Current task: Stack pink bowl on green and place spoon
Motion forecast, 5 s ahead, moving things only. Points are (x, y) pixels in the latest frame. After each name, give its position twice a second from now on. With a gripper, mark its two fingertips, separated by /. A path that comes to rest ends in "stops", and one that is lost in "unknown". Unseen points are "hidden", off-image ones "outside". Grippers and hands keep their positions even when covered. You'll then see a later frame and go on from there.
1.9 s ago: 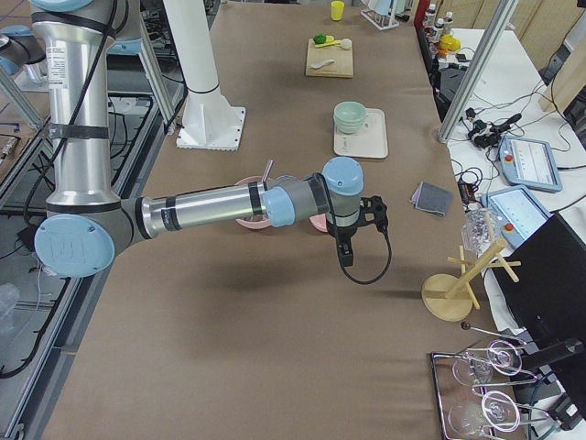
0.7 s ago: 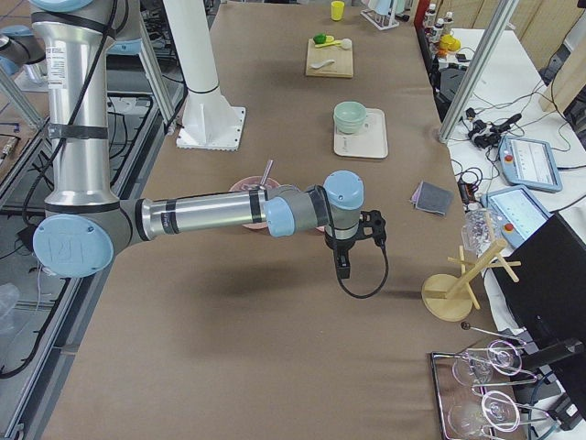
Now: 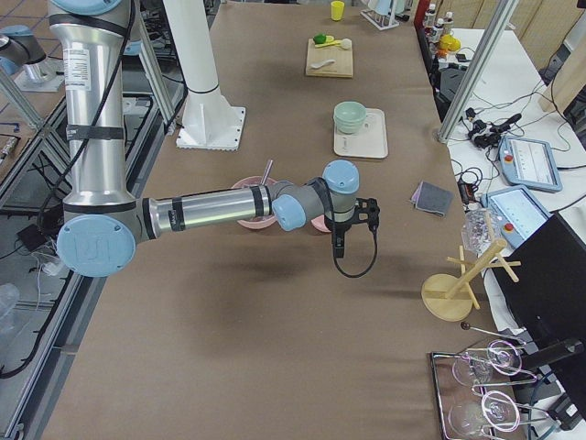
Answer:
small pink bowl: (329, 219) (329, 219) (329, 219) (332, 211) (343, 179) (354, 147) (354, 127) (350, 109) (349, 99) (350, 103) (350, 110)
robot's left gripper: outside outside outside outside outside/(332, 4) (328, 20)/(333, 27) (328, 42)/(332, 51) (325, 54)/(330, 62) stops
robot's right gripper: (337, 229)/(338, 255) (334, 218)/(333, 242) (334, 216)/(333, 239) (329, 221)/(328, 239) (329, 220)/(329, 222) (347, 163)/(347, 164) (344, 121)/(343, 121) (339, 106)/(339, 107) (342, 109)/(341, 110) (346, 113)/(345, 114) (347, 111)/(344, 115)

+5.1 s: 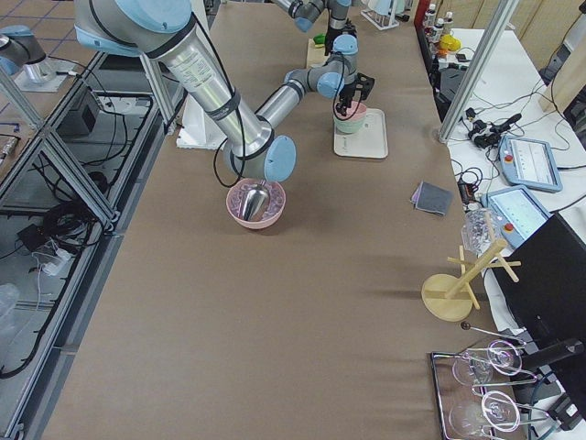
white spoon: (321, 64) hidden hidden hidden (351, 90) (356, 101) stops
robot's left gripper: (323, 58)/(328, 66) (321, 63)/(324, 68) (325, 68)/(325, 68) (338, 79)/(338, 80) (355, 92)/(356, 93) (360, 97)/(364, 99) (344, 78)/(354, 82) (336, 51)/(340, 56) (329, 24)/(327, 32) (325, 14)/(322, 20) (323, 9)/(322, 15)
robot's right gripper: (348, 109)/(344, 116) (351, 100)/(342, 116) (351, 102)/(343, 119) (354, 126)/(347, 145) (347, 164)/(343, 186) (345, 173)/(341, 195) (346, 177)/(342, 199) (347, 208)/(347, 232) (350, 253)/(356, 280) (345, 265)/(351, 295) (345, 266)/(351, 296)

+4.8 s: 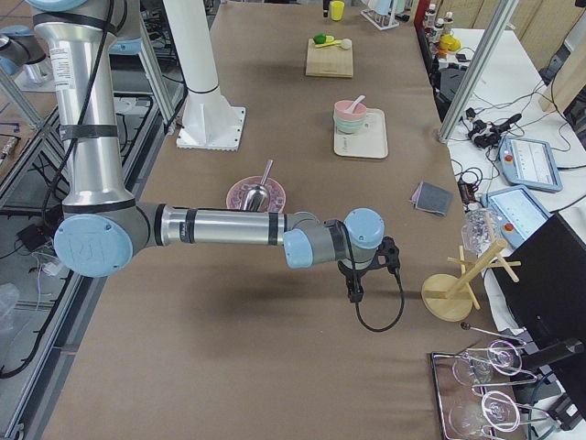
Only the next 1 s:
robot's right gripper: (345, 265)/(351, 295) (346, 270)/(353, 300) (343, 277)/(352, 306)

